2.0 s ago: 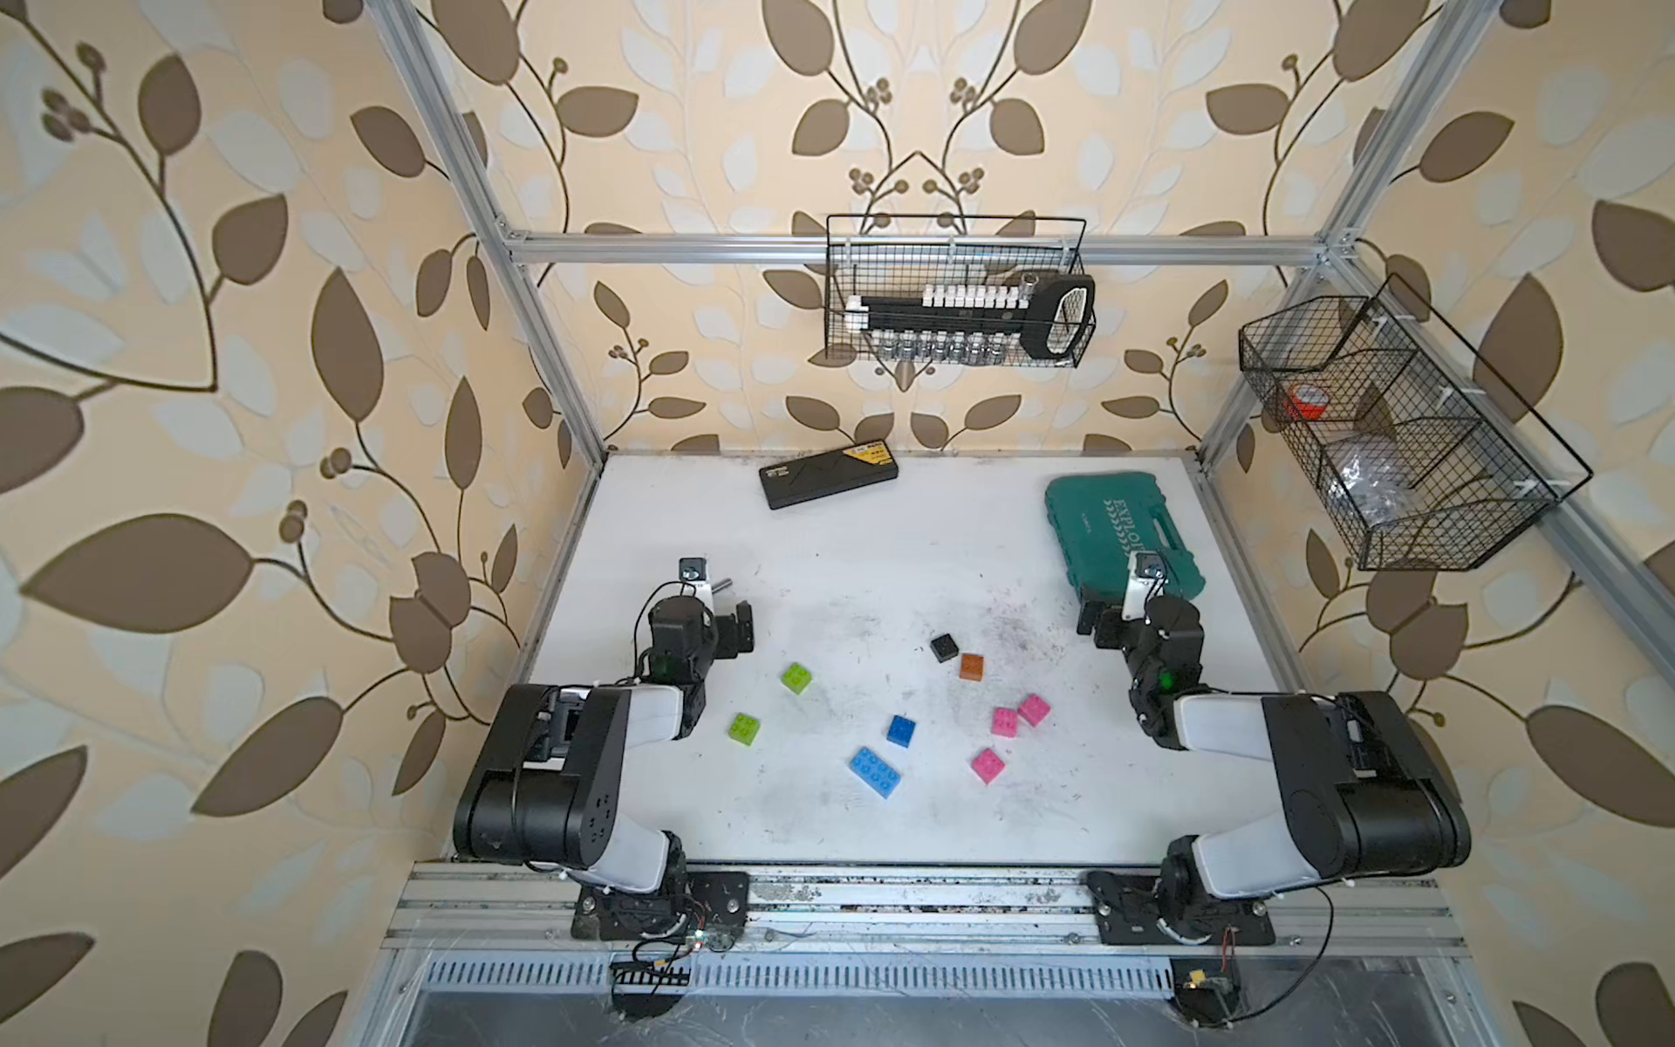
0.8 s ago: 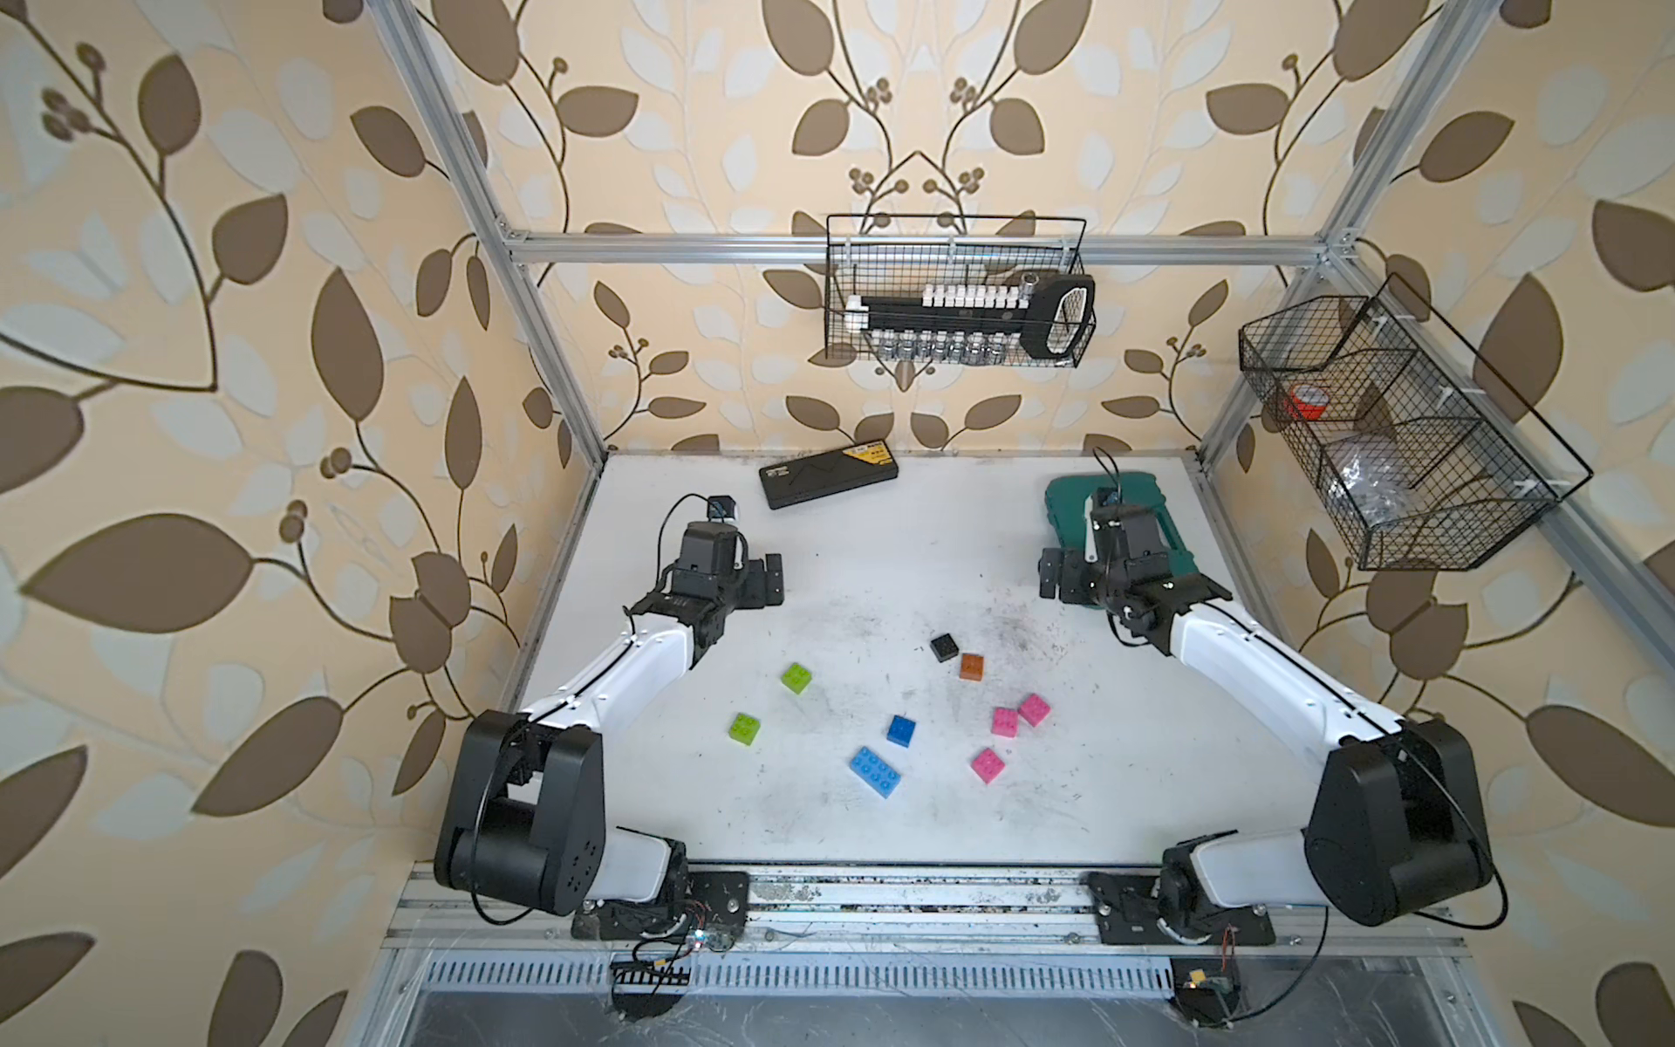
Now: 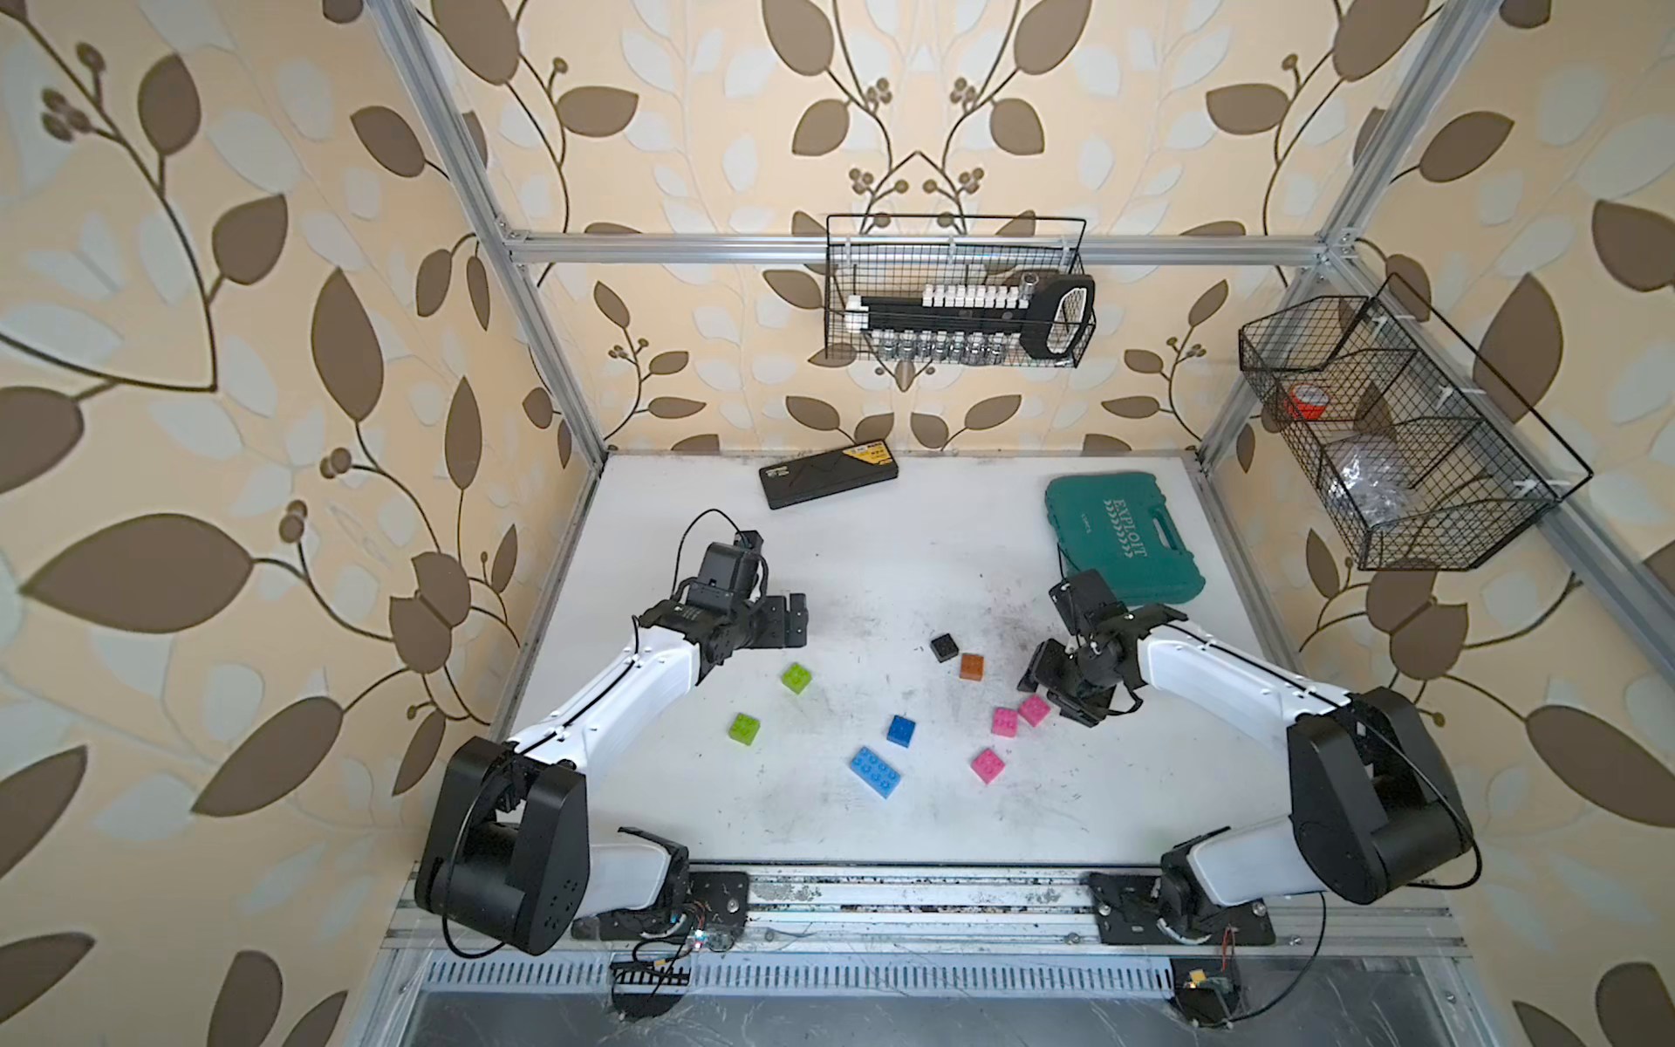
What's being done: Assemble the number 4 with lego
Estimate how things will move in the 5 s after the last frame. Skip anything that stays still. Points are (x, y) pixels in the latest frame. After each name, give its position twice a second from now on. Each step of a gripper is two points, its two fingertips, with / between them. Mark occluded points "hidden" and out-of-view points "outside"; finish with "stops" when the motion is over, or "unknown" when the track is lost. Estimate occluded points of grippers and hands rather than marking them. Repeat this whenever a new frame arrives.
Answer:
pink square brick: (1034, 709) (1034, 709) (1034, 712) (1018, 703) (1005, 707) (1005, 712) (1005, 712) (1010, 717) (1010, 713) (976, 709) (976, 709)
robot's right gripper: (1023, 688)/(1059, 711) (1021, 697)/(1050, 718) (1027, 706)/(1042, 716) (1015, 694)/(1032, 699) (999, 708)/(1016, 711) (999, 712)/(1016, 715) (997, 712)/(1013, 717) (1007, 714)/(1023, 720) (1005, 713)/(1021, 718) (966, 711)/(982, 711) (964, 710)/(988, 710)

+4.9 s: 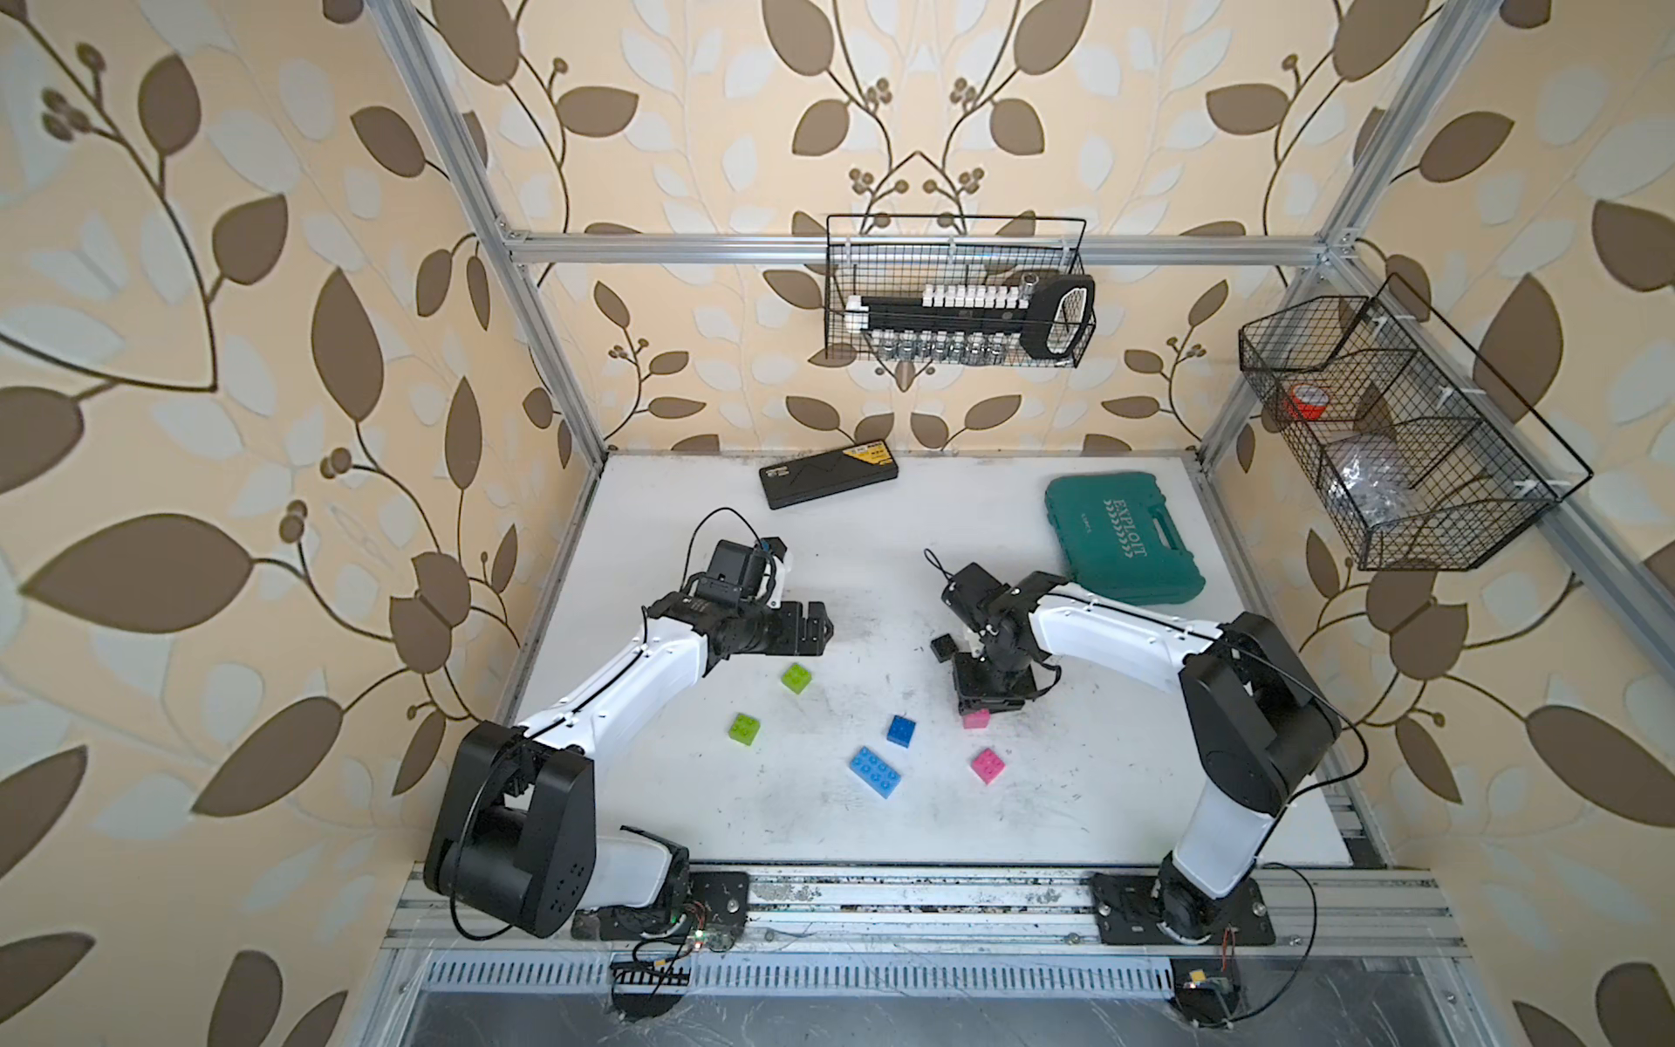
orange square brick: hidden hidden hidden (972, 667) (981, 659) (989, 657) (989, 673) (989, 690) stops
robot's right gripper: (964, 710)/(986, 710) (960, 679)/(989, 679) (965, 668)/(991, 670) (966, 665)/(984, 666) (972, 652)/(988, 653) (992, 674)/(1008, 676) (988, 694)/(1004, 694) stops

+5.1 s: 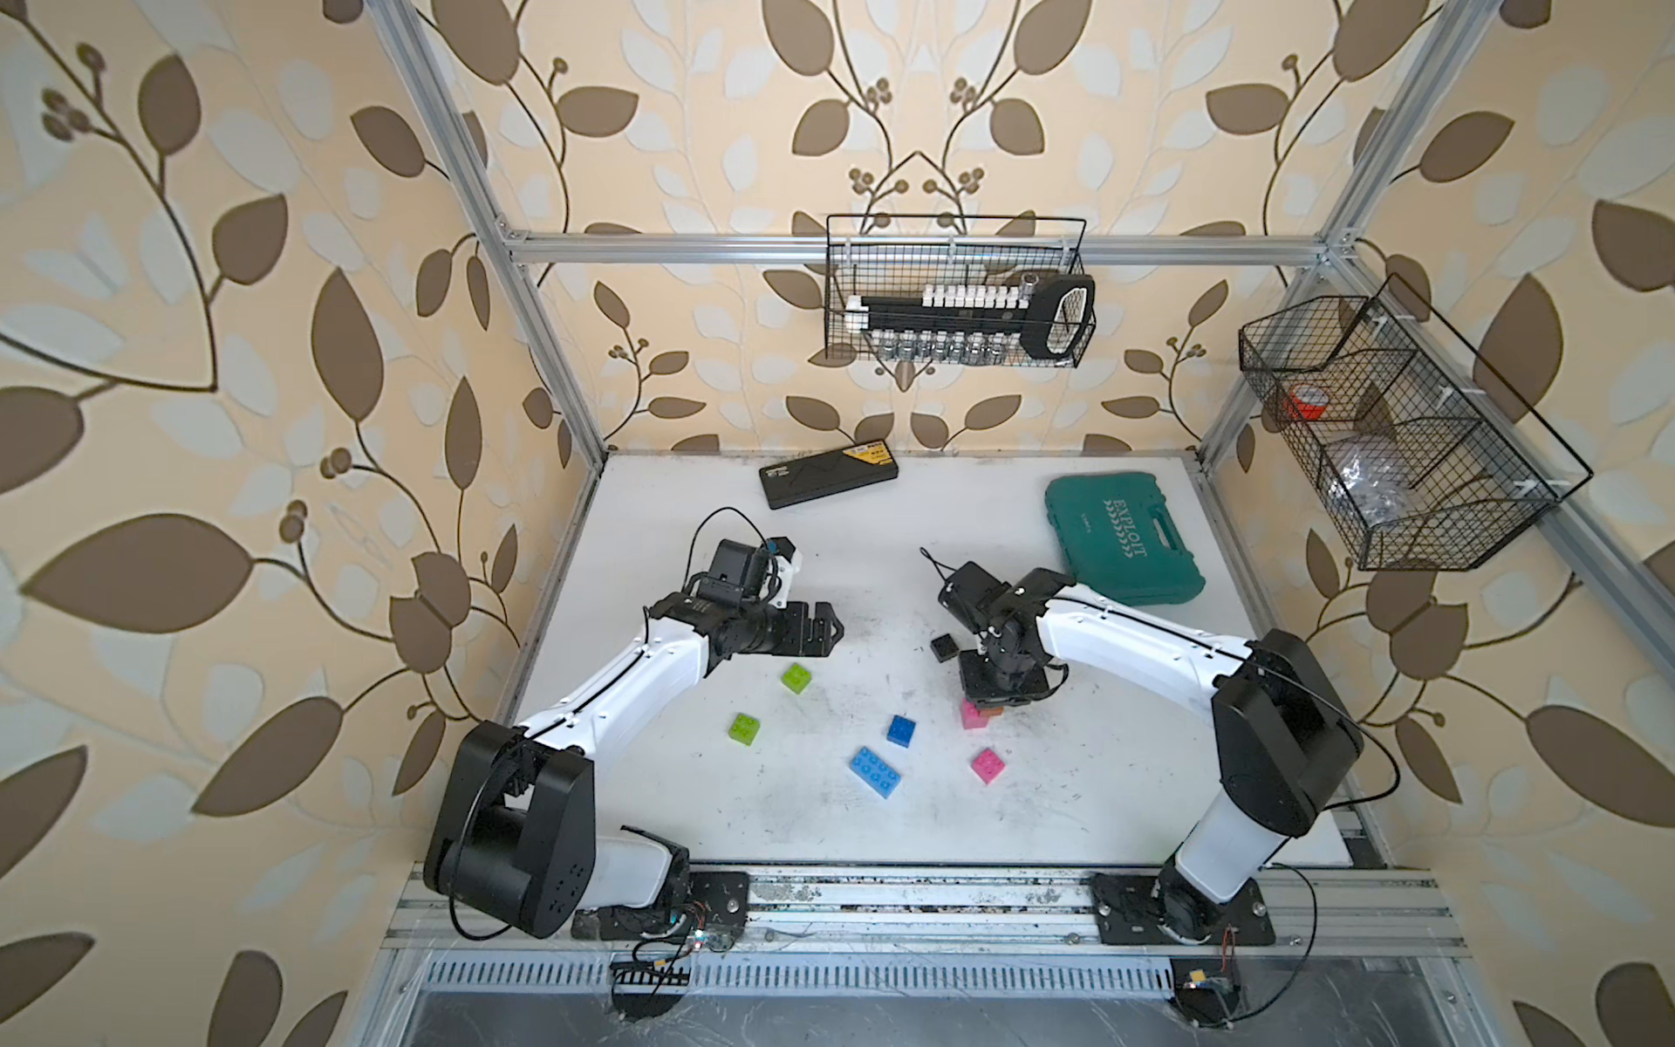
robot's left gripper: (784, 631)/(841, 632) (784, 631)/(841, 632) (792, 638)/(850, 644) (826, 731)/(881, 762) (817, 771)/(875, 818) (832, 755)/(888, 800) (828, 720)/(886, 758) (793, 713)/(858, 737) (821, 737)/(879, 753) (826, 755)/(879, 770) (822, 777)/(872, 798)
robot's right gripper: (982, 704)/(997, 702) (980, 705)/(1006, 704) (973, 692)/(1008, 690) (1002, 672)/(1044, 674) (1026, 663)/(1071, 668) (1033, 659)/(1079, 664) (1035, 656)/(1084, 663) (1036, 660)/(1086, 667) stops

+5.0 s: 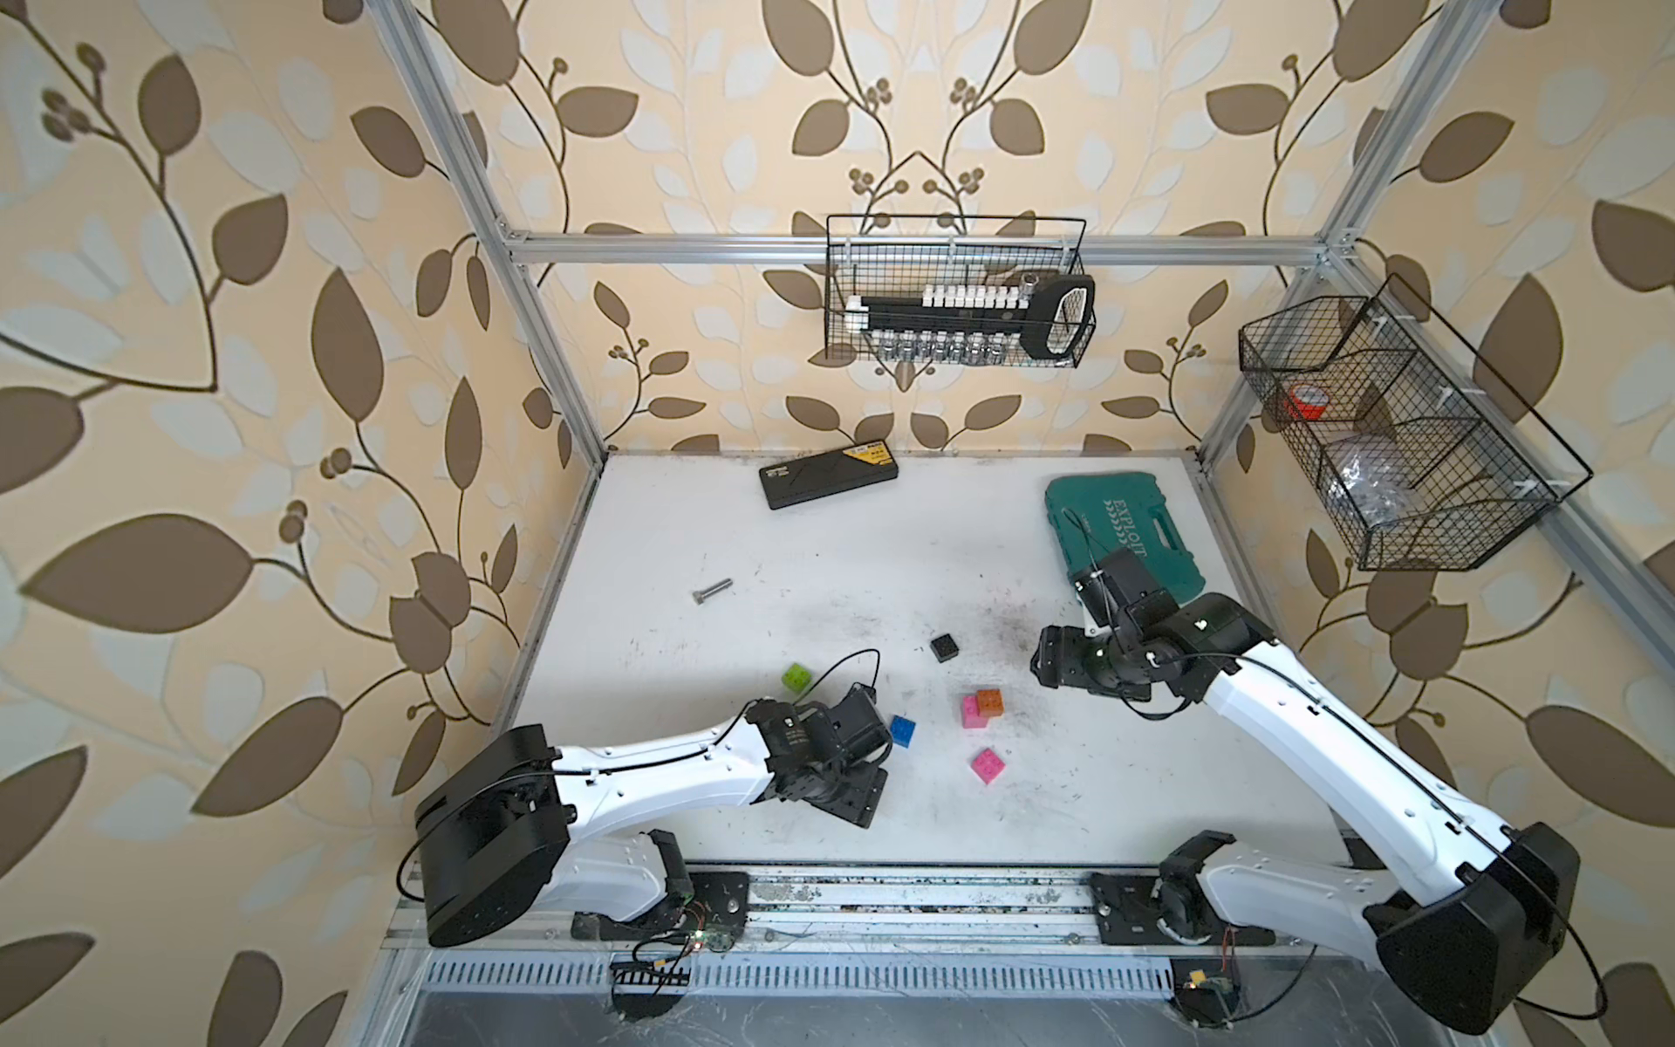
long light blue brick: hidden hidden hidden hidden hidden (929, 746) (936, 726) (943, 709) stops
robot's left gripper: (822, 777)/(872, 798) (809, 771)/(851, 789) (819, 779)/(850, 793) (827, 782)/(848, 793) (850, 761)/(870, 775) (902, 741)/(915, 763) (910, 700)/(918, 721) (928, 702)/(933, 724) stops
robot's right gripper: (1036, 667)/(1095, 676) (1025, 663)/(1094, 676) (1026, 663)/(1095, 676) (1026, 662)/(1095, 676) (1022, 688)/(1087, 702) (1023, 705)/(1083, 723) (1021, 720)/(1074, 747) (1016, 712)/(1052, 734) (1011, 709)/(1040, 730) stops

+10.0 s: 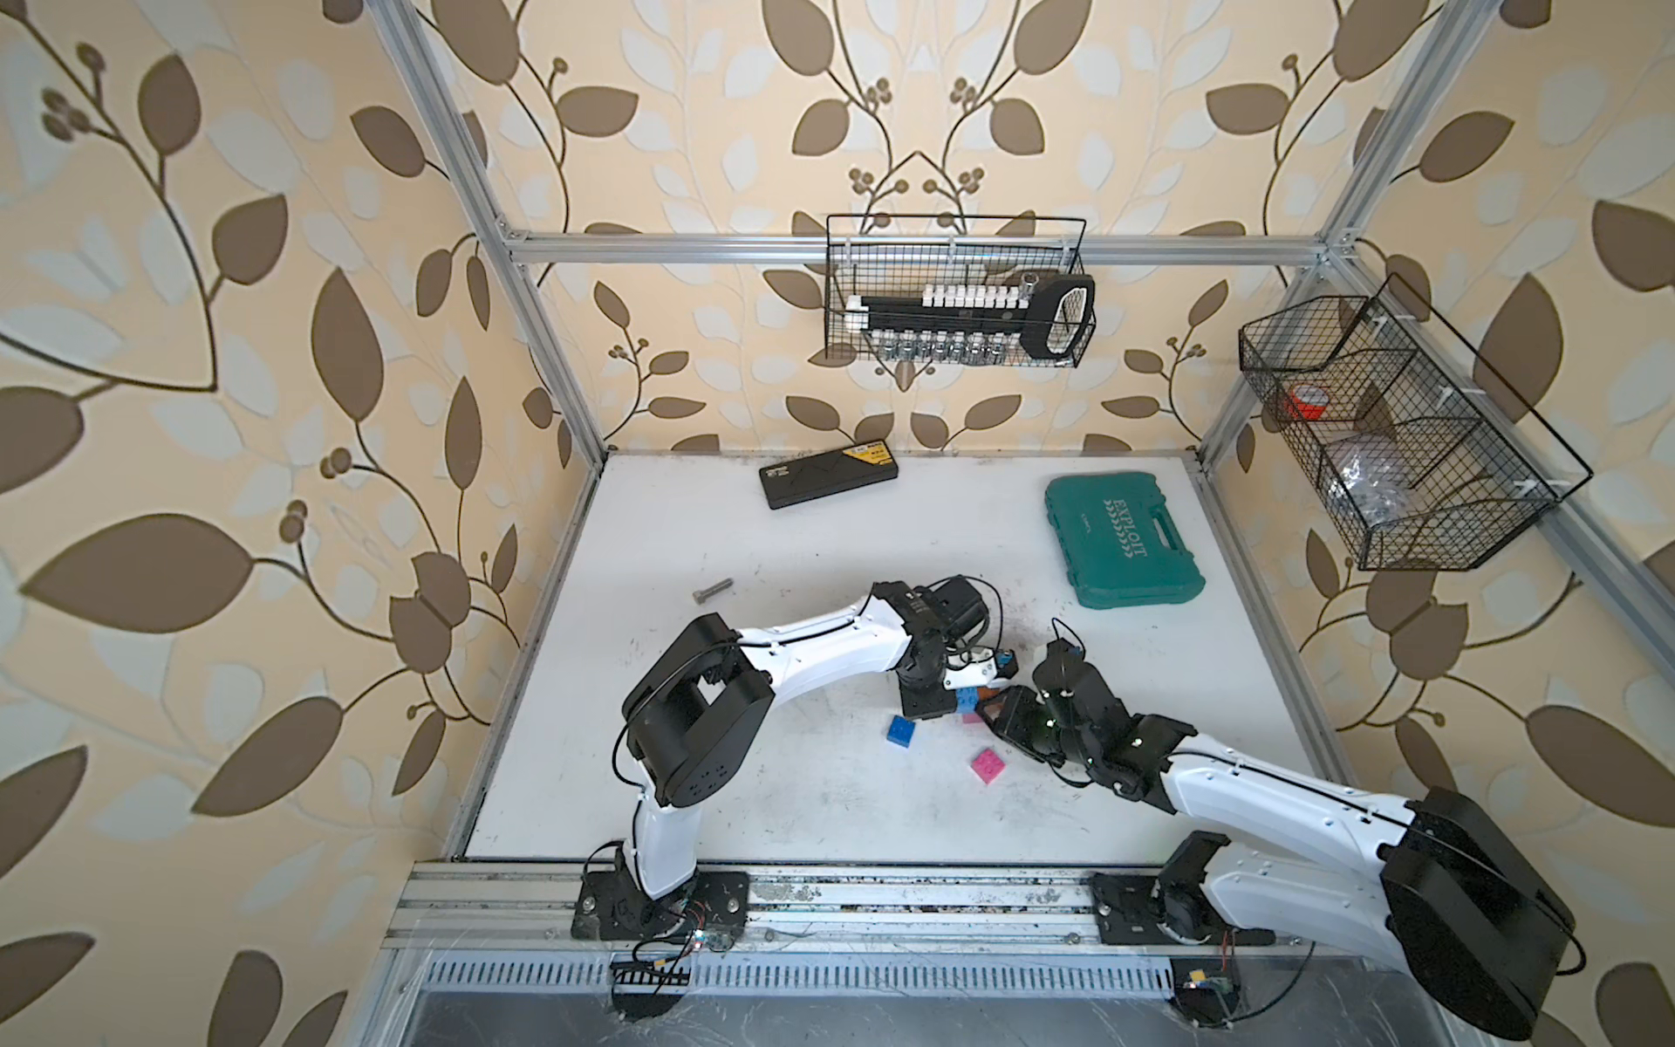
robot's left gripper: (935, 694)/(938, 715) (943, 678)/(949, 712) (935, 657)/(950, 710) (867, 655)/(906, 705) (834, 657)/(885, 698) stops
robot's right gripper: (981, 710)/(1000, 721) (983, 714)/(1009, 729) (982, 715)/(1013, 728) (977, 744)/(1010, 742) (971, 773)/(1006, 754) (963, 782)/(999, 760) (966, 782)/(990, 768) (970, 776)/(989, 766) (977, 764)/(992, 758) (990, 716)/(1007, 714) (980, 691)/(995, 688)

